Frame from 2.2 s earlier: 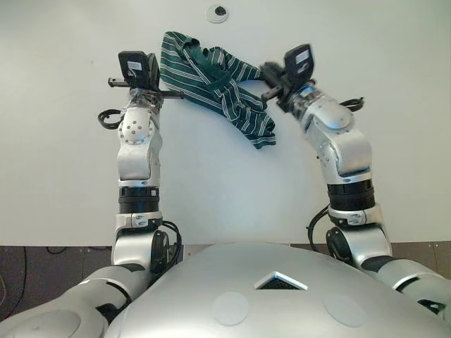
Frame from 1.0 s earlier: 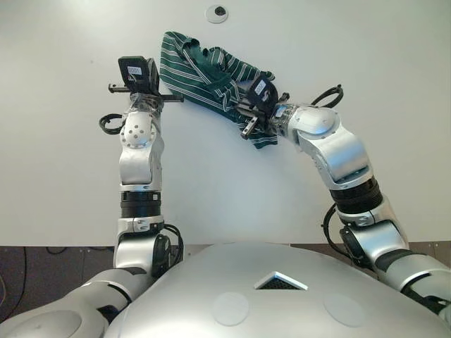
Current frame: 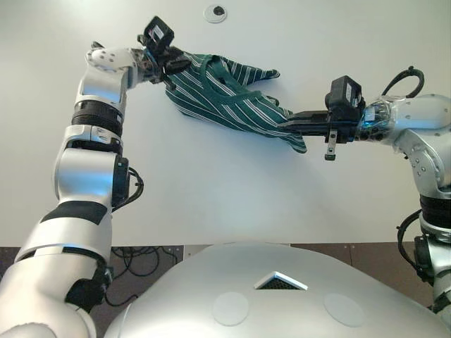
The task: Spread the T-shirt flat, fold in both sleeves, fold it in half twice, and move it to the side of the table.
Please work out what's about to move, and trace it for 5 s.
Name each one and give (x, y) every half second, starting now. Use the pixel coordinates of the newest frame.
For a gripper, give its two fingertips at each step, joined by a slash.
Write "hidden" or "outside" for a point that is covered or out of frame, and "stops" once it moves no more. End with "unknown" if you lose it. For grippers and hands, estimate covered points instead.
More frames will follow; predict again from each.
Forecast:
green striped T-shirt: (228, 97) (235, 104) (241, 109) (245, 110) (242, 82) (218, 28) (199, 11) (218, 36) (223, 74) (218, 120) (214, 167)
left gripper: (183, 51)/(191, 63) (185, 54)/(193, 65) (193, 68)/(198, 75) (195, 75)/(196, 78) (168, 35)/(171, 40) outside outside (111, 12)/(113, 20) (123, 41)/(125, 48) (143, 90)/(145, 95) (163, 138)/(166, 142)
right gripper: (278, 127)/(280, 124) (295, 145)/(296, 142) (307, 148)/(308, 144) (316, 134)/(317, 130) (322, 82)/(323, 77) outside outside (369, 30)/(369, 24) (342, 50)/(343, 44) (298, 82)/(299, 78) (254, 115)/(254, 111)

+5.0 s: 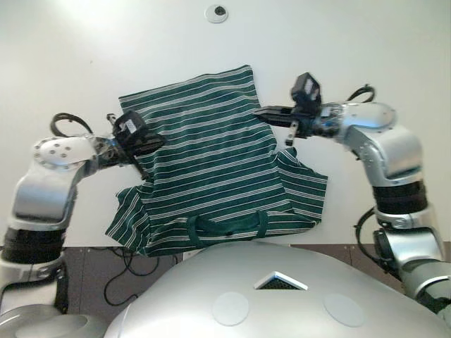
green striped T-shirt: (214, 167) (219, 138) (222, 115) (220, 119) (230, 113) (239, 106) (239, 111) (235, 117) (235, 118) stops
left gripper: (163, 138)/(166, 142) (195, 112)/(197, 115) (222, 103)/(222, 106) (227, 163)/(228, 166) (212, 149)/(214, 154) (196, 136)/(200, 142) (186, 150)/(189, 155) (179, 164)/(182, 168) (172, 162)/(174, 165) (165, 157)/(167, 161) (150, 153)/(152, 156)
right gripper: (254, 115)/(254, 111) (245, 92)/(246, 88) (233, 80)/(235, 75) (212, 108)/(214, 104) (224, 89)/(226, 85) (236, 70)/(238, 65) (264, 135)/(266, 130) (284, 161)/(285, 157) (286, 150)/(287, 147) (284, 158)/(285, 154) (282, 154)/(284, 151)

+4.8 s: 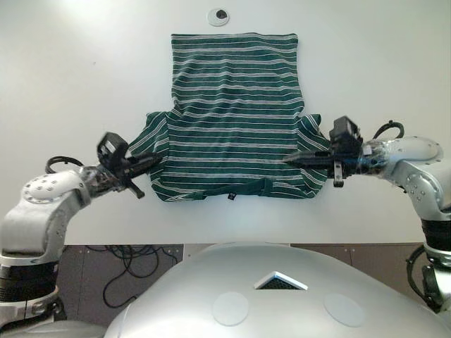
left gripper: (161, 155)/(162, 158) (135, 149)/(136, 154) (154, 142)/(156, 146) (203, 147)/(205, 151) (202, 141)/(205, 145) (214, 144)/(221, 149) (209, 138)/(214, 145) (132, 128)/(146, 151) (178, 165)/(176, 189) (188, 177)/(187, 183) (184, 175)/(184, 179)
right gripper: (283, 162)/(284, 158) (282, 142)/(283, 139) (283, 142)/(285, 138) (303, 135)/(305, 130) (330, 155)/(336, 149) (325, 146)/(326, 143) (261, 159)/(267, 151) (312, 174)/(317, 147) (303, 192)/(297, 174) (290, 186)/(290, 182) (298, 168)/(298, 164)

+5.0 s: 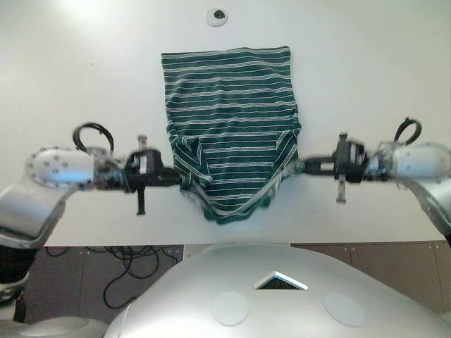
green striped T-shirt: (231, 128) (232, 92) (229, 87) (222, 88) (214, 90) (211, 94) (210, 100) (210, 106) (212, 106) (213, 106) (226, 114)
left gripper: (184, 175)/(184, 179) (177, 61)/(178, 66) (176, 68)/(178, 73) (190, 83)/(192, 88) (204, 99)/(205, 102) (203, 101)/(204, 104) (192, 94)/(193, 98) (183, 93)/(184, 97) (180, 116)/(180, 120) (177, 139)/(177, 143) (182, 144)/(182, 148)
right gripper: (298, 168)/(298, 164) (286, 62)/(289, 57) (276, 61)/(278, 57) (261, 90)/(263, 86) (246, 119)/(248, 115) (241, 132)/(243, 128) (243, 135)/(244, 131) (244, 138)/(245, 134) (243, 143)/(244, 140) (243, 149)/(243, 145) (269, 136)/(269, 133)

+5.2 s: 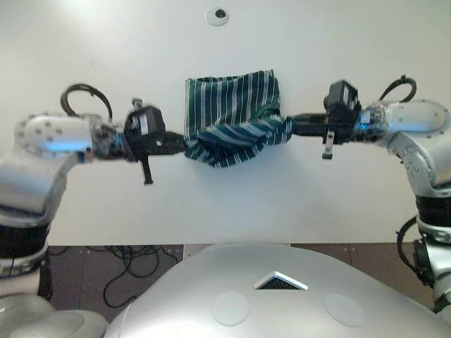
green striped T-shirt: (234, 119) (233, 96) (232, 98) (238, 92) (249, 83) (250, 81) (251, 80) (284, 82) (364, 88) (412, 92) (412, 92)
left gripper: (187, 142)/(187, 146) (194, 82)/(195, 87) (192, 73)/(193, 78) (204, 77)/(206, 80) (191, 63)/(195, 66) (201, 54)/(204, 58) (211, 45)/(214, 49) (203, 45)/(207, 49) (171, 61)/(175, 61) (154, 67)/(159, 66) (153, 67)/(157, 66)
right gripper: (287, 127)/(287, 123) (261, 73)/(263, 68) (260, 83)/(265, 77) (250, 77)/(252, 73) (266, 64)/(268, 60) (266, 65)/(268, 60) (265, 66)/(267, 61) (286, 56)/(289, 52) (337, 30)/(342, 28) (355, 13)/(360, 13) (330, 19)/(335, 19)

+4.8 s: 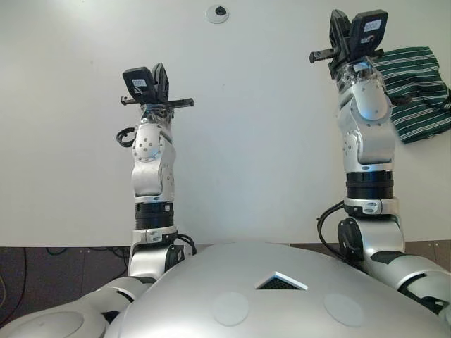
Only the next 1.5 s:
left gripper: (158, 64)/(162, 63) (145, 71)/(149, 70) (116, 51)/(120, 51) (123, 63)/(128, 62)
right gripper: (334, 11)/(339, 11) (324, 31)/(328, 31) (341, 31)/(345, 31) (333, 27)/(337, 27)

